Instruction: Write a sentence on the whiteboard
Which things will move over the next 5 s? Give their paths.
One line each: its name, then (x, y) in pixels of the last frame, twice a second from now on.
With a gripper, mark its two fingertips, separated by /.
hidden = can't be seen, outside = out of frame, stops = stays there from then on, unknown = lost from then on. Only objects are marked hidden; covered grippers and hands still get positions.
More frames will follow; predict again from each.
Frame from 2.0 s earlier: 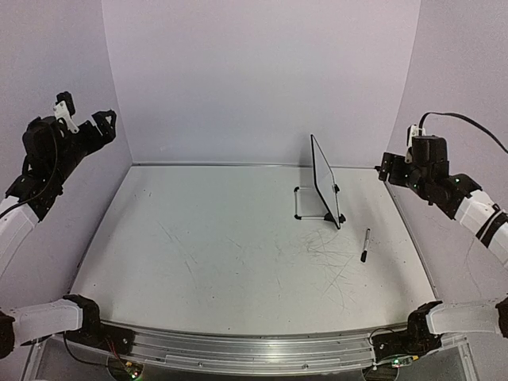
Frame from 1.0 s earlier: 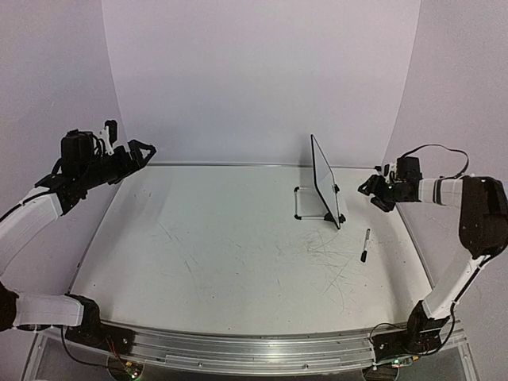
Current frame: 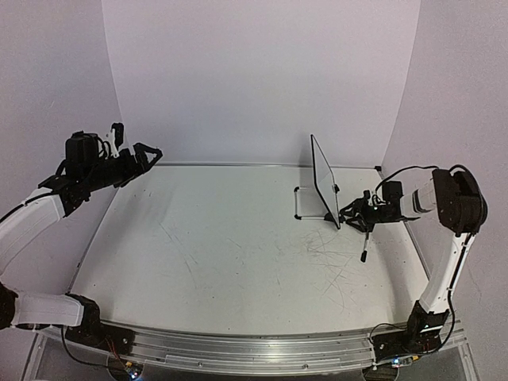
black-framed whiteboard on stand: (325, 183) (320, 184) (298, 191) (290, 195) (290, 195) (290, 195) (290, 195) (289, 195) (282, 196) (266, 208) (267, 220)
left gripper: (162, 154)/(160, 152) (164, 157)/(162, 154) (168, 164)/(166, 162) (170, 180)/(168, 178) (178, 182)/(176, 180) (192, 190)/(190, 188) (195, 190)/(193, 187) stops
right gripper: (346, 221)/(340, 212) (334, 223)/(331, 217) (302, 235)/(301, 230) (265, 260)/(257, 253) (284, 249)/(272, 240) (324, 216)/(322, 207) (316, 216)/(316, 209) (315, 216)/(314, 209) (312, 219)/(311, 214) (294, 239)/(297, 236) (294, 255)/(298, 252)

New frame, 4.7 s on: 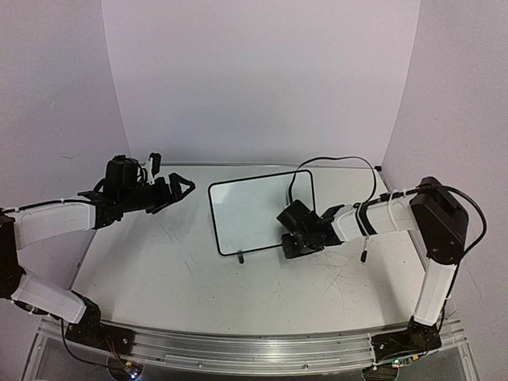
black-framed whiteboard on stand: (262, 213) (269, 223) (274, 230) stops
white marker pen: (366, 243) hidden hidden hidden (366, 243) (366, 243) (370, 199) (320, 178) (293, 175) (285, 177) (284, 182)
black marker cap: (364, 256) hidden hidden (364, 256) (364, 256) (366, 256) (368, 220) (317, 207) (287, 205) (273, 206) (268, 208)
left gripper: (195, 187)/(193, 184) (199, 190)/(196, 187) (201, 192)/(198, 189) (198, 187)/(195, 184) (194, 181)/(192, 178) (195, 182)/(193, 179) (226, 185)/(224, 181) (280, 212)/(278, 206) (289, 216)/(287, 211) (280, 214)/(279, 209) (275, 216)/(273, 212)
right gripper: (288, 247)/(292, 244) (296, 260)/(301, 257) (309, 257)/(312, 251) (341, 231)/(342, 224) (370, 227)/(376, 226) (364, 240)/(369, 240) (368, 201)/(371, 198) (317, 182)/(320, 178) (290, 176)/(293, 172) (284, 173)/(287, 169) (279, 184)/(282, 180)

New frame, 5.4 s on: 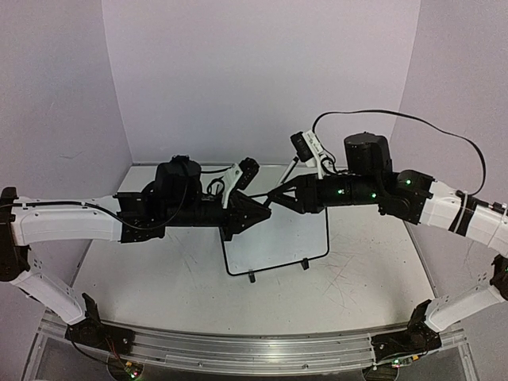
white marker pen: (282, 181) (281, 182) (281, 183) (282, 195) (283, 197) (284, 196) (284, 196) (284, 197) (283, 198) (283, 198) (297, 189)
black marker cap: (265, 206) (265, 207) (264, 209) (262, 219) stops
left gripper: (271, 214)/(269, 210) (271, 215)/(269, 212) (270, 217)/(269, 213) (268, 226)/(266, 222) (268, 227)/(266, 224) (268, 226)/(266, 222) (268, 227)/(266, 223) (268, 228)/(265, 222) (268, 228)/(264, 220) (268, 225)/(265, 221) (265, 225)/(262, 221)
right gripper: (268, 196)/(271, 192) (265, 195)/(268, 191) (264, 197)/(267, 193) (266, 203)/(269, 200) (269, 209)/(271, 205) (268, 212)/(270, 208) (269, 211)/(271, 207) (270, 210)/(272, 206) (270, 211)/(272, 207) (270, 211)/(272, 207) (283, 199)/(286, 195)

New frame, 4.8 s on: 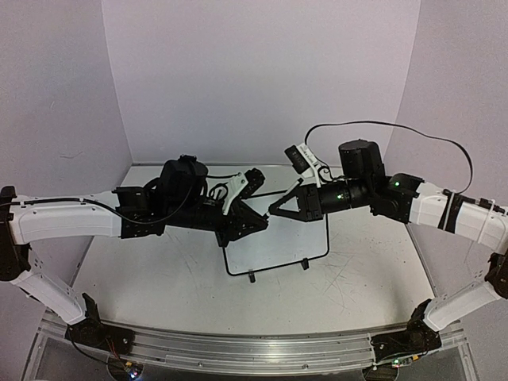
white marker pen: (283, 198) (323, 170) (352, 162) (365, 164) (365, 167) (364, 168) (364, 168) (364, 171) (361, 175) (310, 190) (271, 201)
black marker cap: (261, 221) (254, 219) hidden hidden hidden hidden (169, 245) stops
left gripper: (268, 225)/(265, 221) (259, 224)/(257, 220) (202, 211)/(199, 208) (167, 219)/(163, 217) (174, 245)/(169, 244) (175, 245)/(167, 243) (179, 240)/(166, 238) (180, 203)/(175, 196) (179, 201)/(177, 198) (199, 215)/(198, 212) (221, 226)/(219, 222)
right gripper: (269, 210)/(271, 206) (312, 176)/(314, 172) (341, 167)/(343, 163) (354, 168)/(356, 164) (353, 170)/(355, 167) (352, 172)/(355, 168) (352, 172)/(354, 168) (353, 175)/(356, 171) (350, 179)/(352, 175) (300, 196)/(302, 192) (259, 209)/(262, 205)

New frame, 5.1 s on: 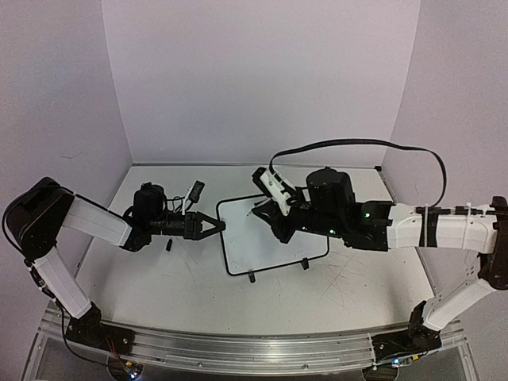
white marker pen: (264, 202) (250, 201) (247, 199) (245, 198) (244, 198) (244, 198) (243, 198) (243, 198) (243, 200) (244, 207) (245, 209)
right gripper: (252, 211)/(255, 207) (237, 210)/(240, 206) (234, 208)/(236, 205) (231, 206)/(234, 203) (231, 206)/(233, 202) (230, 205)/(232, 202) (229, 205)/(231, 202) (229, 205)/(231, 202) (229, 208)/(231, 205) (230, 215)/(232, 212) (231, 218)/(233, 214)

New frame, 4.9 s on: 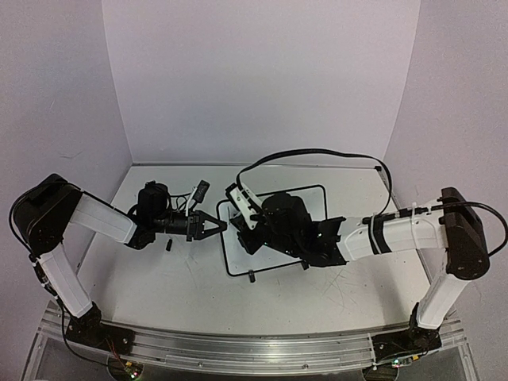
white marker pen: (245, 213) (247, 201) (248, 200) (249, 198) (249, 199) (248, 200) (246, 203) (246, 206) (251, 213) (255, 205) (255, 204)
right gripper: (230, 221)/(233, 218) (233, 208)/(236, 205) (235, 207)/(237, 204) (236, 206)/(238, 202) (235, 207)/(237, 203) (234, 208)/(236, 204) (232, 210)/(234, 207) (232, 214)/(234, 210) (237, 220)/(239, 217) (241, 212)/(244, 209) (241, 212)/(243, 208)

